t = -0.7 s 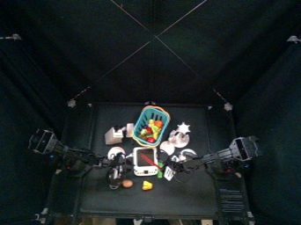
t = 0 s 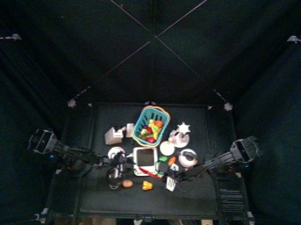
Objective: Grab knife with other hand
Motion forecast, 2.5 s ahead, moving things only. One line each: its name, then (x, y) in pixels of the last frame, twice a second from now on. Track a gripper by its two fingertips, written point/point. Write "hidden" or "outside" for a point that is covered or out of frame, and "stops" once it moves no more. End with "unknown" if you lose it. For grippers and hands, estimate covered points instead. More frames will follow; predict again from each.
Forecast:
left gripper: (135, 170)/(135, 161) (137, 170)/(136, 162) (138, 171)/(138, 163) (139, 173)/(139, 165) (138, 175)/(138, 170) (137, 176)/(137, 173)

